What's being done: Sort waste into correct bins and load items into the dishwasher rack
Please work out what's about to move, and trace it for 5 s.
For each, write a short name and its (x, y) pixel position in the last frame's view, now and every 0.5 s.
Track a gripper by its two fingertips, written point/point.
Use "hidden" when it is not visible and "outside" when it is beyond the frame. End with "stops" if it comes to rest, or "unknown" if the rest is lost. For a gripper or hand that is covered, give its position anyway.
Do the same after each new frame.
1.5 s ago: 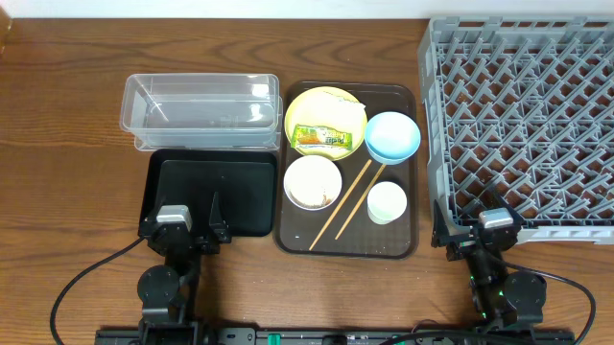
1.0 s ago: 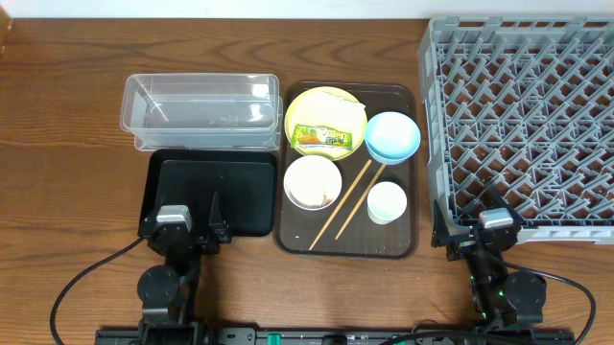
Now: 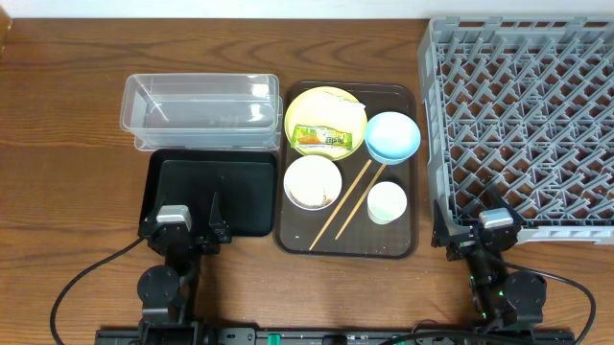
crumpled white napkin: (338, 103) (338, 103) (338, 103) (338, 103) (338, 103) (338, 103) (338, 103) (338, 103) hidden (320, 71) (223, 105)
robot's left gripper: (168, 200)/(216, 196) (168, 200)/(216, 196) (174, 206)/(219, 199) (180, 194)/(226, 184) (183, 156)/(230, 147) (255, 73)/(301, 79) (309, 92)/(342, 114) (326, 93)/(353, 114) (338, 108)/(339, 109) (308, 82)/(309, 83) (220, 78)/(242, 77)
robot's right gripper: (435, 201)/(488, 191) (435, 201)/(488, 191) (449, 195)/(503, 192) (454, 169)/(510, 167) (454, 155)/(510, 150) stops

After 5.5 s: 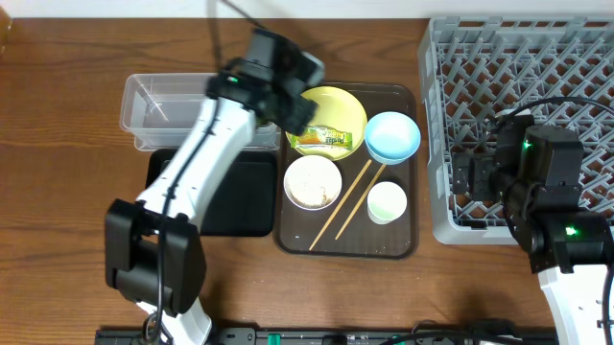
green and yellow snack wrapper: (321, 138) (321, 138) (323, 136) hidden (202, 75) (204, 98) hidden hidden (205, 114) stops
white bowl: (313, 182) (313, 182) (309, 187) (309, 187) (309, 187) (309, 187) (309, 187) (309, 187) (309, 187) (307, 182) (293, 170)
leftover rice: (311, 189) (311, 189) (308, 194) (308, 194) (308, 194) (308, 194) (308, 194) (308, 194) (308, 194) (306, 189) (292, 177)
robot's left gripper: (289, 103)/(315, 119) (315, 130)/(333, 151) (320, 136)/(330, 148) (315, 123)/(316, 124) (224, 67)/(226, 67) (210, 92)/(217, 91) (218, 97)/(242, 92) (310, 153)/(332, 158) (325, 184)/(342, 189) (331, 189)/(333, 190) (325, 188)/(326, 188)

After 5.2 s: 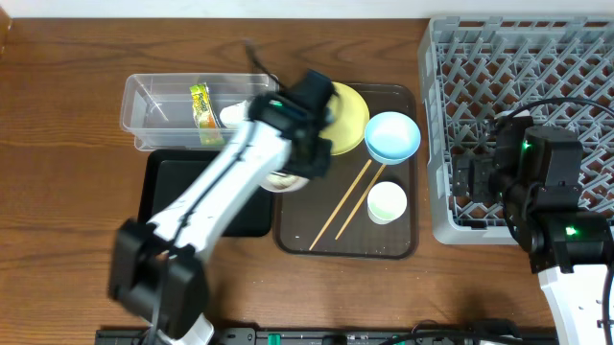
white bowl: (285, 164) (254, 169) (237, 184) (222, 182) (221, 182) (220, 180) (236, 177) (282, 179) (305, 180) stops
leftover rice: (283, 172) (246, 179) (224, 203) (215, 209) stops
robot's left gripper: (308, 169)/(309, 170) (268, 170)/(269, 170) (236, 177)/(236, 177) (214, 170)/(214, 169) (214, 170)/(213, 169) (211, 165)/(211, 164) (227, 167)/(227, 167) (305, 180)/(307, 181) (325, 188)/(335, 192) (343, 167)/(362, 177) (360, 193)/(371, 199)

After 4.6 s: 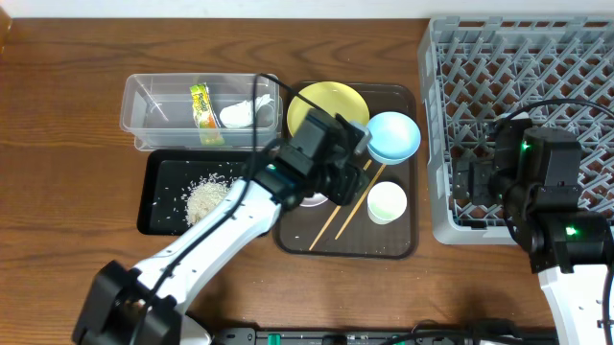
white cup: (387, 203) (374, 205) (372, 182) (370, 159) (369, 140) (368, 143) (380, 145) (448, 138) (520, 158) (528, 180) (519, 181)
robot's left gripper: (349, 172)/(367, 183) (363, 197)/(366, 198) (343, 132)/(344, 132) (343, 127)/(344, 126) (361, 144)/(362, 144) (361, 145)/(362, 144) (343, 146)/(354, 139) (253, 154)/(276, 148) (218, 153)/(246, 147) (217, 153)/(245, 147) (215, 159)/(246, 152)
robot's right gripper: (453, 162)/(509, 157) (453, 163)/(509, 158) (440, 154)/(492, 150) (377, 158)/(394, 134) (377, 156)/(379, 131) (377, 155)/(378, 136) (373, 154)/(382, 140) (455, 136)/(482, 133) (524, 164)/(556, 172) (521, 171)/(552, 181) (501, 134)/(546, 154)

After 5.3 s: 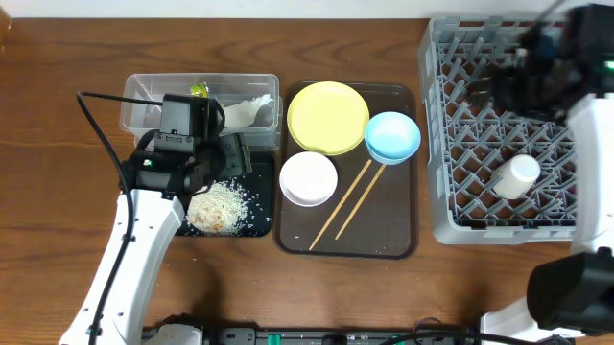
light blue bowl: (392, 138) (392, 138) (392, 138) (390, 141) (385, 145) (391, 131) (451, 39) (499, 17) (503, 25) (486, 34) (453, 36)
wooden chopstick: (365, 195) (365, 195) (365, 195) (365, 198) (363, 204) (357, 205) stops
robot's right gripper: (457, 94)/(504, 102) (389, 144)/(431, 151) (393, 152)/(422, 164) (396, 155)/(409, 161) (403, 164)/(404, 164) (417, 131)/(417, 131) (493, 26)/(493, 26) (535, 12)/(535, 12) (522, 32)/(522, 32) (505, 40)/(505, 40) (472, 57)/(475, 57)

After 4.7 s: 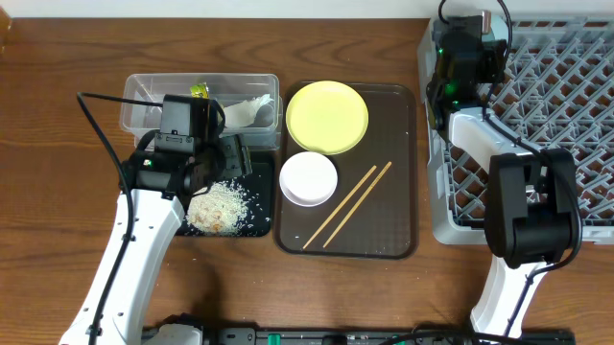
light blue bowl: (482, 34) (435, 37) (363, 57) (359, 54) stops
robot's right gripper: (501, 45)/(501, 45) (472, 60)/(473, 60) (464, 68)/(476, 66) (417, 68)/(444, 63) (390, 55)/(417, 52) (388, 37)/(417, 34) (377, 47)/(404, 44) (367, 55)/(392, 52) (373, 49)/(399, 47) (372, 57)/(397, 56) (370, 55)/(395, 54)

